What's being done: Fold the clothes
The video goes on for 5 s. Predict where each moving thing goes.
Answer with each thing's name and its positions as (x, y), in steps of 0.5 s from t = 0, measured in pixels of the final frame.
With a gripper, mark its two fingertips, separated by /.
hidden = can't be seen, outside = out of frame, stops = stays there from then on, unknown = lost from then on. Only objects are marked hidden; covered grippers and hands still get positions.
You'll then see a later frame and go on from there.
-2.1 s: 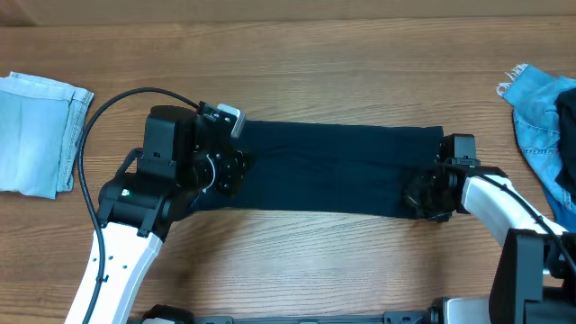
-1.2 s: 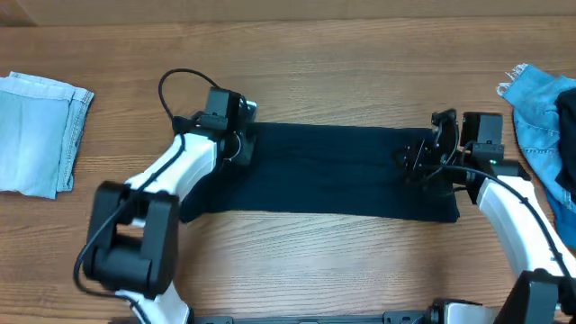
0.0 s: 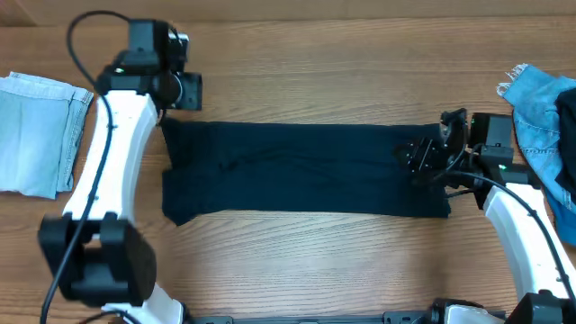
robot's left gripper: (170, 92)/(197, 93) (209, 98)/(240, 103) (172, 110)/(209, 111) (149, 120)/(206, 118) stops
robot's right gripper: (397, 151)/(415, 160) (432, 159)/(451, 176) (440, 163)/(459, 182) (436, 157)/(452, 173) (437, 157)/(454, 172) (430, 156)/(442, 171) (429, 160)/(439, 180) (428, 163)/(437, 179) (424, 163)/(430, 177) (429, 173)/(431, 176) (431, 177)/(431, 177)

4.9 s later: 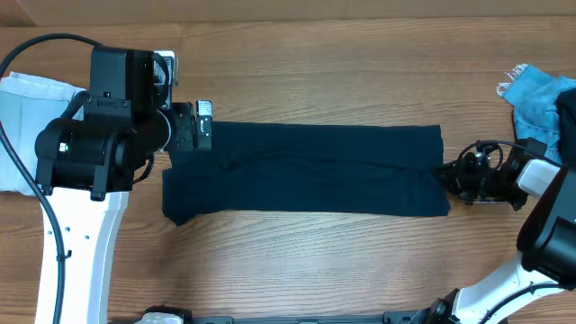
dark navy shirt: (302, 168) (313, 169) (331, 166) (341, 166) (338, 165) (337, 164) (314, 165) (302, 165) (297, 166) stops
robot's right gripper: (430, 175)/(431, 176) (448, 170)/(448, 170) (471, 154)/(471, 154) (478, 142)/(478, 142) (467, 134)/(467, 134) (468, 119)/(468, 119) (384, 131)/(384, 131) (341, 143)/(341, 143) (316, 148)/(316, 148) (286, 159)/(316, 155) (333, 159)/(353, 159)

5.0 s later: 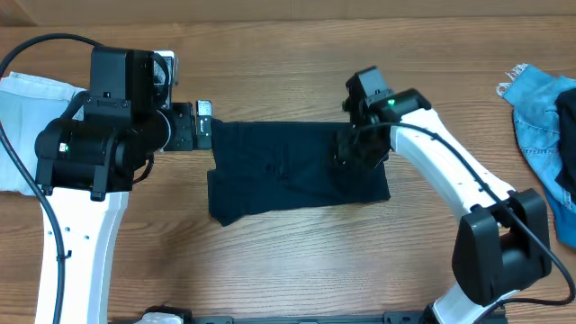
robot's left gripper: (149, 120)/(206, 118) (149, 120)/(206, 118) (149, 120)/(206, 118) (149, 120)/(206, 118) (149, 120)/(206, 118) (148, 120)/(205, 118) (148, 120)/(205, 118) (148, 120)/(205, 118) (148, 120)/(205, 118) (149, 119)/(206, 117) (163, 92)/(218, 88)
robot's right gripper: (333, 159)/(353, 159) (322, 181)/(338, 179) (308, 203)/(311, 202) (299, 211)/(317, 206) (297, 154)/(314, 152) (293, 146)/(308, 146) (308, 129)/(337, 132) (369, 140)/(400, 150) (378, 174)/(393, 179) (380, 179)/(390, 183) (373, 175)/(375, 175)

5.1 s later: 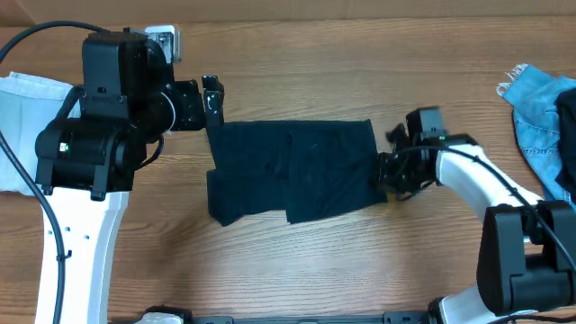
dark navy shirt: (295, 168) (303, 173) (312, 176) (312, 176) (312, 176) (312, 176) (312, 176) (312, 176) (312, 176) (312, 176) (342, 168)
robot's left gripper: (164, 92)/(219, 88) (165, 99)/(220, 95) (166, 97)/(220, 93) (320, 163)/(320, 163) (329, 193)/(329, 193) (325, 202)/(325, 202) (300, 125)/(315, 130) (160, 98)/(194, 91) (105, 102)/(168, 86) stops
robot's right gripper: (370, 185)/(373, 186) (389, 205)/(389, 205) (391, 149)/(393, 149) (380, 145)/(380, 145) (390, 149)/(390, 149) (400, 124)/(400, 124) (404, 129)/(419, 141) (390, 154)/(420, 168) (371, 165)/(389, 175) (373, 178)/(378, 181) (409, 154)/(409, 154)

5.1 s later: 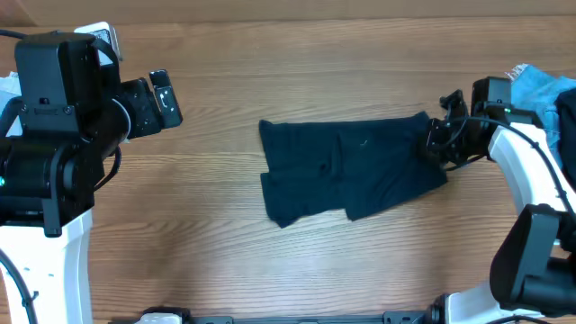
dark navy shirt: (348, 167) (366, 159) (381, 153) (375, 153) (361, 157) (363, 158) (368, 157) (358, 160) (351, 162) stops
robot's right gripper: (413, 149)/(413, 149) (427, 143)/(427, 143) (438, 127)/(438, 127) (412, 119)/(412, 119) (381, 130)/(381, 130) (385, 142)/(385, 142) (437, 127)/(438, 127) (376, 143)/(378, 142) (303, 175)/(326, 167) (352, 140)/(388, 142) (344, 150)/(370, 154)

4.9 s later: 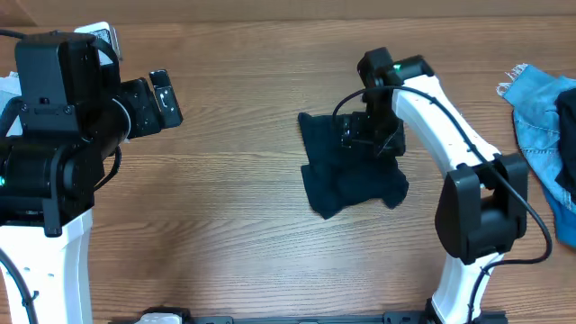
dark navy shirt: (351, 162) (343, 159) (331, 156) (331, 155) (332, 154) (333, 152) (330, 154) (329, 155) (329, 155) (321, 156) (311, 156)
robot's right gripper: (345, 152)/(380, 156) (323, 133)/(325, 133) (290, 120)/(309, 120) (338, 162)/(368, 165) (330, 177)/(359, 185) (347, 203)/(358, 205) (311, 176)/(333, 173) (300, 153)/(327, 143) (302, 167)/(319, 161) (301, 165)/(315, 160) (295, 163)/(295, 163)

